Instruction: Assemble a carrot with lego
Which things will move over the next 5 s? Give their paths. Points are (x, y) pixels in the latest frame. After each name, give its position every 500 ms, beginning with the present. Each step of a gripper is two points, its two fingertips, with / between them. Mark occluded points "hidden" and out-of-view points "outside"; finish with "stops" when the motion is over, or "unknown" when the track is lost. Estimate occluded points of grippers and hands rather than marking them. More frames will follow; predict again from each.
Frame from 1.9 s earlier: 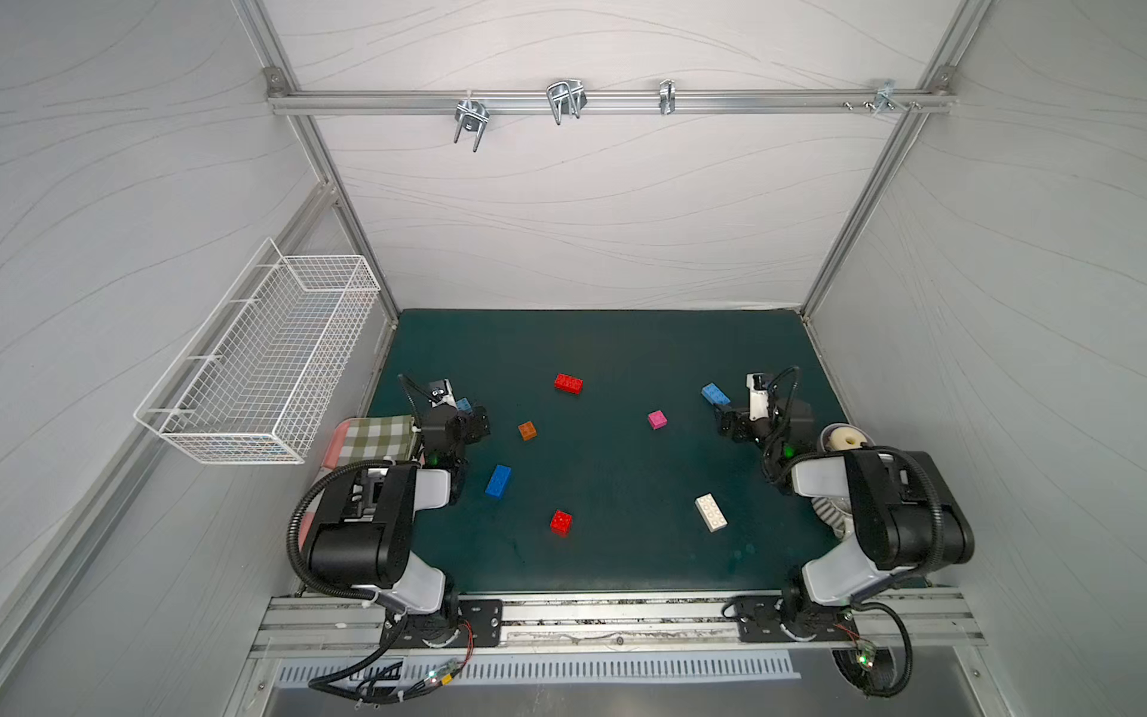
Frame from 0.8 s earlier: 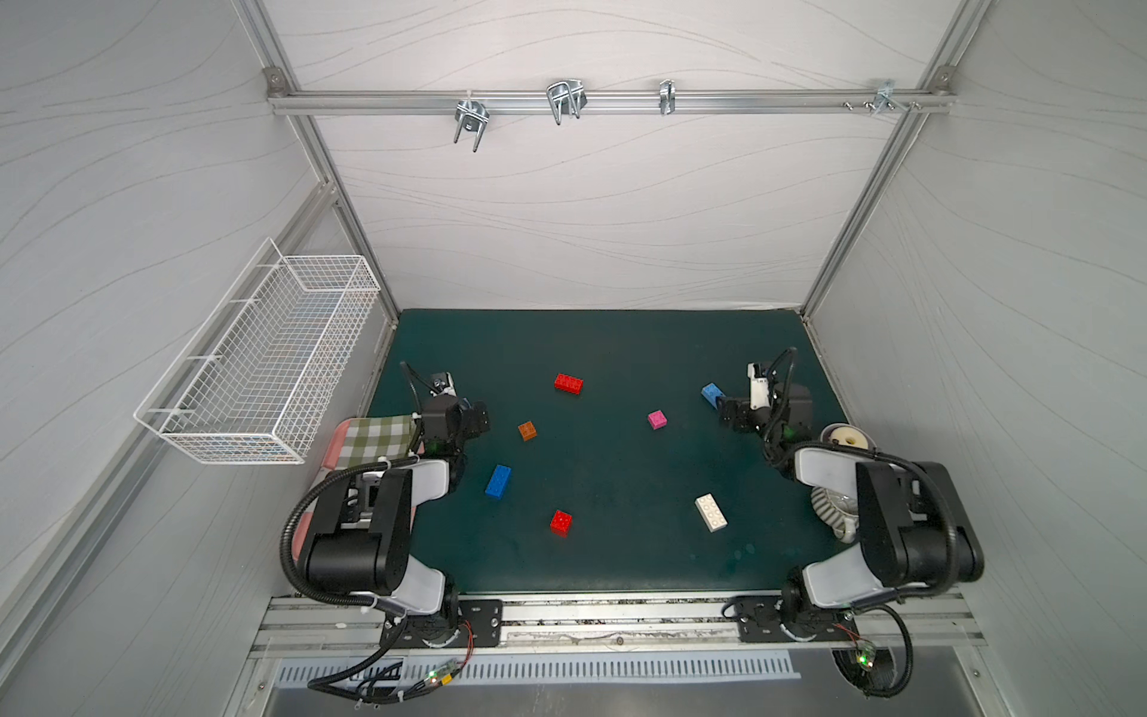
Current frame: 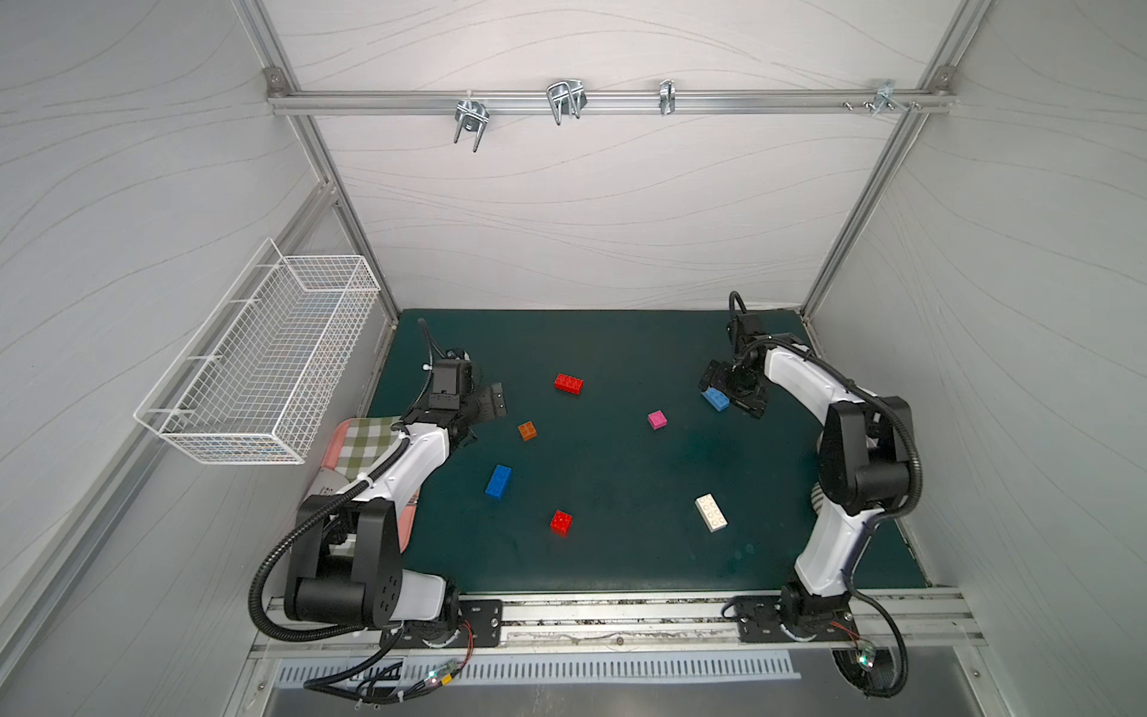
light blue long brick: (715, 396) (715, 396) (715, 397) (713, 407) (689, 445) (666, 472) stops
left gripper: (505, 414)/(500, 385) (505, 417)/(501, 388) (506, 417)/(502, 388) (510, 420)/(505, 390) (514, 425)/(509, 394) (513, 428)/(510, 397) (515, 431)/(511, 400) stops
right gripper: (703, 384)/(751, 416) (700, 381)/(744, 415) (702, 383)/(737, 411) (702, 394)/(733, 416) (675, 436)/(708, 447) (648, 465)/(687, 468) (646, 442)/(686, 443) (649, 410)/(684, 407) (649, 417)/(673, 414) stops

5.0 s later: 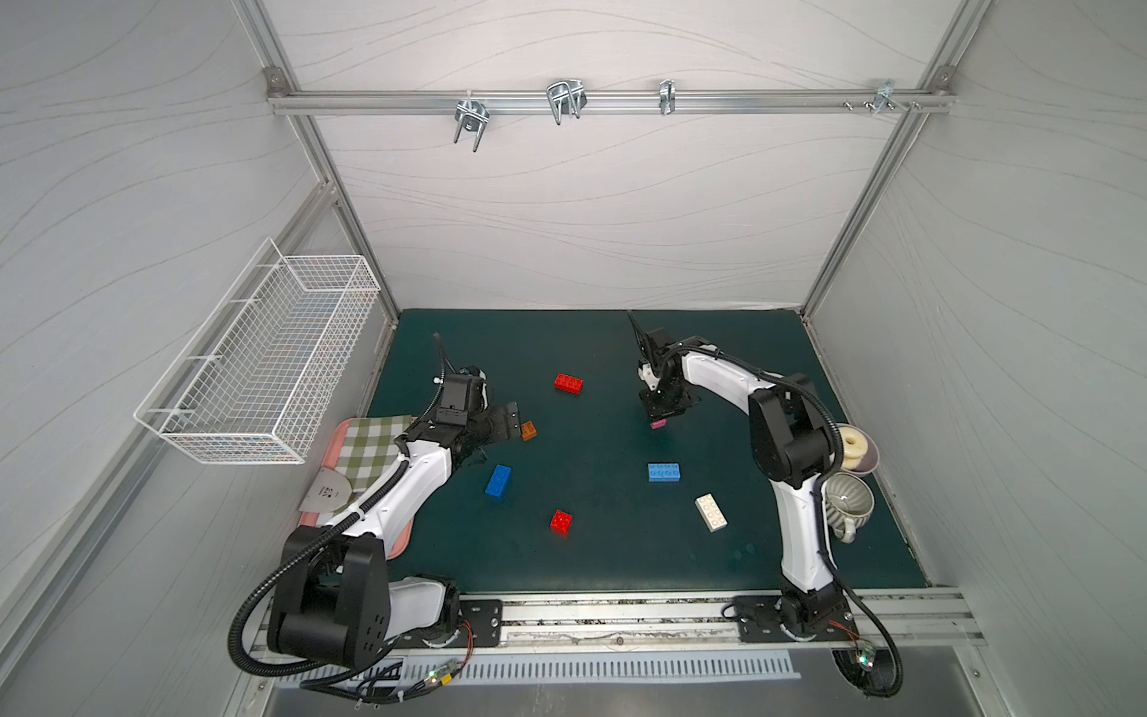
pink square brick: (658, 419) (670, 437) (686, 461) (687, 465) (685, 466) (683, 468) (681, 469) (670, 471) stops
left gripper: (520, 436)/(516, 403) (527, 438)/(525, 408) (538, 442)/(539, 416) (540, 443)/(542, 418) (541, 444)/(542, 419) (541, 444)/(543, 419) (541, 445)/(543, 419) (541, 445)/(543, 419) (541, 445)/(543, 419) (539, 445)/(540, 421) (513, 434)/(538, 419)
right gripper: (649, 419)/(670, 414) (659, 436)/(682, 432) (675, 458)/(699, 456) (676, 462)/(699, 460) (674, 463)/(697, 462) (672, 464)/(696, 464) (671, 466)/(694, 466) (659, 468)/(683, 468) (653, 468)/(676, 468) (651, 465)/(680, 465) (654, 452)/(693, 456)

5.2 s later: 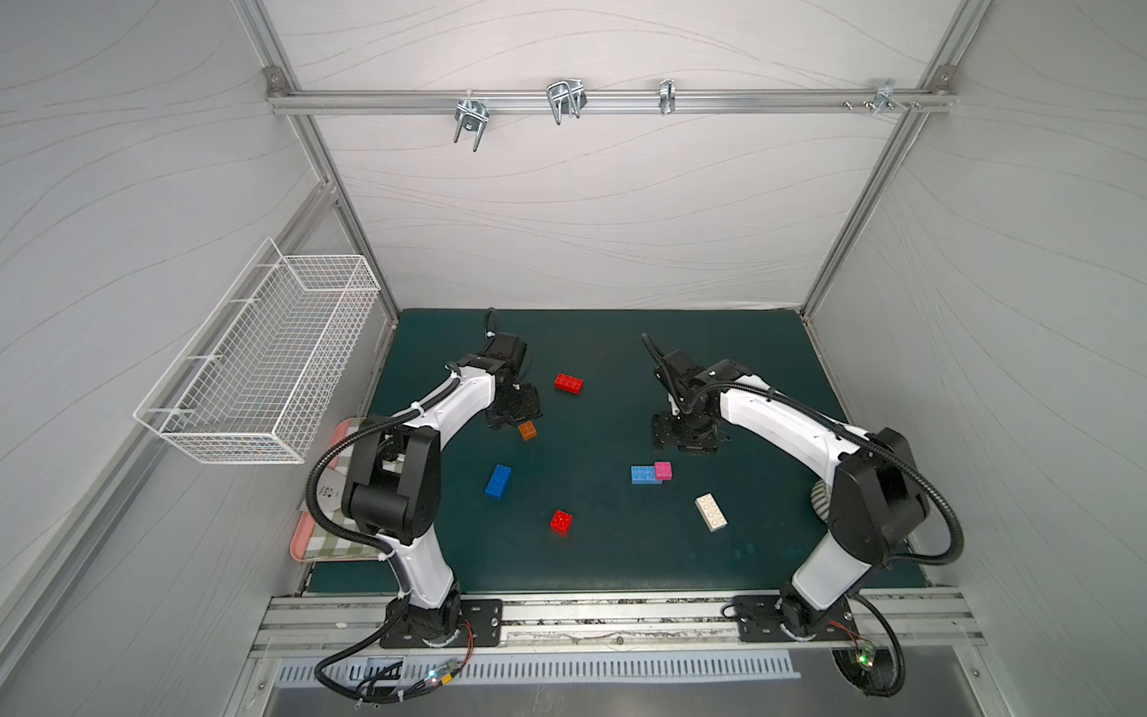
orange square brick: (527, 430) (527, 430) (527, 430) (527, 431) (527, 432) (558, 441) (616, 462) (628, 467) stops
left gripper: (500, 428)/(538, 418) (507, 437)/(543, 427) (507, 436)/(543, 425) (508, 436)/(542, 425) (512, 437)/(540, 426) (546, 443)/(572, 437) (603, 462)/(628, 460) (616, 467)/(641, 464) stops
right gripper: (656, 446)/(699, 452) (660, 443)/(704, 450) (663, 441)/(708, 450) (666, 441)/(711, 450) (671, 441)/(716, 450) (672, 448)/(720, 457) (682, 459)/(732, 474) (694, 457)/(744, 482) stops

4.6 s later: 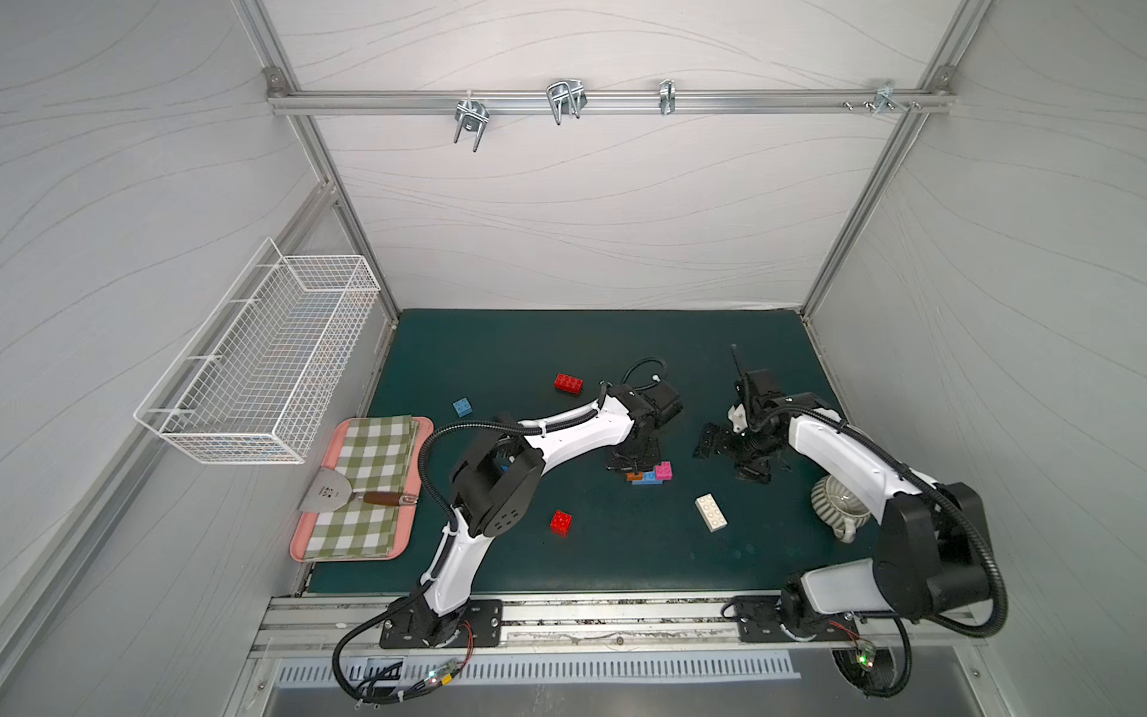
left gripper: (620, 471)/(645, 468) (620, 473)/(645, 469) (619, 473)/(644, 469) (617, 473)/(642, 468) (617, 473)/(642, 468) (615, 473)/(642, 468) (614, 472)/(642, 468) (608, 468)/(643, 465) (587, 458)/(634, 455) (553, 462)/(603, 454) (522, 468)/(573, 455)
right gripper: (695, 455)/(749, 480) (697, 455)/(749, 480) (697, 455)/(749, 480) (697, 455)/(749, 480) (697, 453)/(749, 478) (696, 451)/(749, 476) (695, 449)/(749, 474) (685, 449)/(738, 466) (657, 458)/(702, 458) (643, 463)/(678, 467) (633, 466)/(658, 475)

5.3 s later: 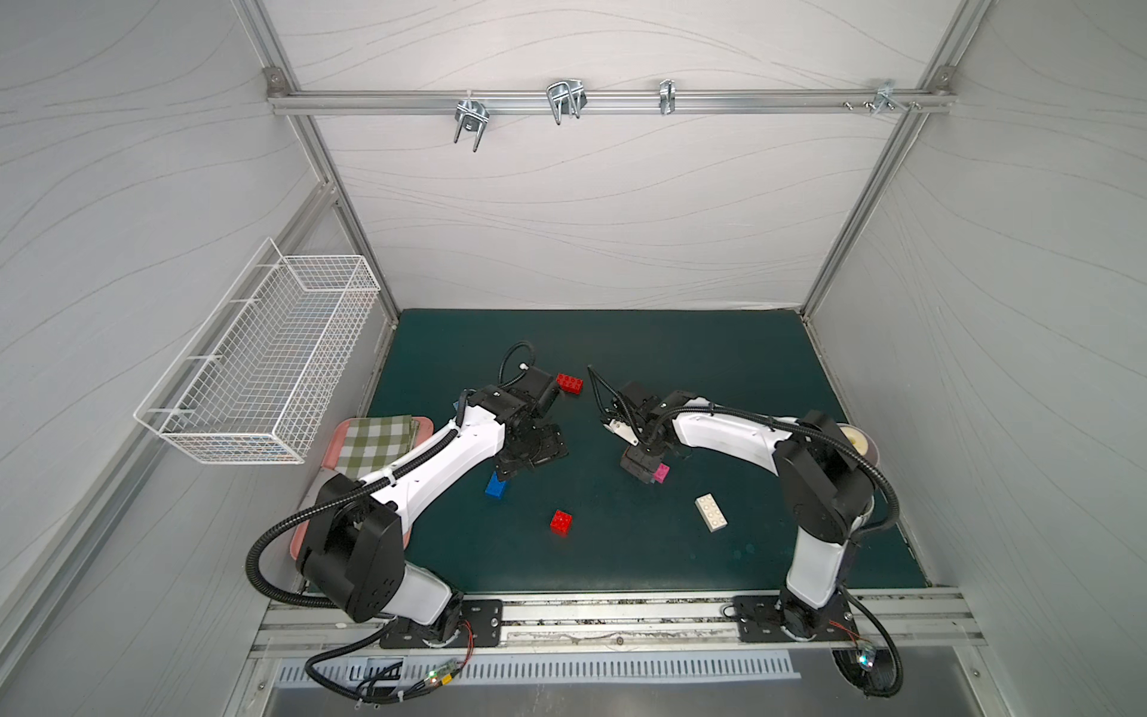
pink square brick: (660, 471) (672, 465) (685, 459) stops
red square brick: (561, 522) (561, 522) (561, 522) (561, 522) (561, 523) (564, 519) (572, 507) (574, 489) stops
left gripper: (504, 471)/(556, 455) (503, 471)/(555, 454) (495, 471)/(549, 453) (487, 473)/(540, 458) (522, 501)/(563, 499) (547, 513)/(580, 518) (557, 501)/(587, 505) (560, 486)/(589, 487) (556, 479)/(593, 479) (545, 470)/(595, 470) (539, 470)/(593, 470)
right gripper: (627, 468)/(647, 480) (641, 454)/(661, 471) (650, 449)/(673, 465) (641, 446)/(674, 452) (646, 454)/(682, 452) (651, 458)/(691, 453) (657, 457)/(703, 457) (668, 461)/(719, 469) (690, 477)/(746, 509) (704, 497)/(753, 543) (699, 489)/(747, 540)

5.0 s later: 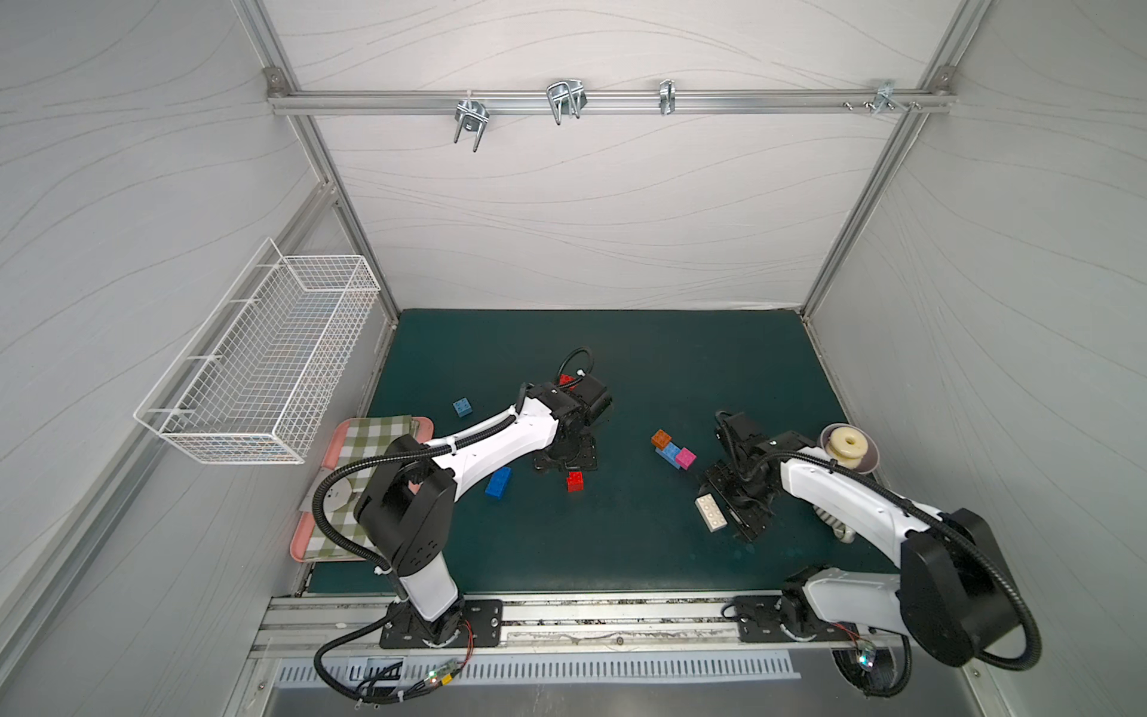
red square brick: (573, 480) (573, 480) (573, 480) (573, 480) (573, 480) (573, 480) (573, 481) (573, 482) (574, 482) (579, 480) (602, 477)
white long brick: (710, 513) (710, 513) (706, 511) (652, 480) (596, 470) (580, 467) (580, 471) (576, 475) (575, 473) (581, 473) (604, 470)
left gripper: (539, 470)/(593, 470) (537, 470)/(589, 468) (530, 470)/(583, 466) (491, 480)/(545, 468) (473, 498)/(525, 477) (468, 507)/(522, 483) stops
right gripper: (699, 489)/(747, 540) (701, 493)/(735, 530) (699, 493)/(728, 523) (643, 464)/(676, 484) (583, 460)/(616, 465) (563, 461)/(597, 458) (562, 465)/(598, 460) (557, 467)/(595, 464) (555, 466)/(594, 462) (561, 466)/(599, 462) (584, 461)/(624, 461)

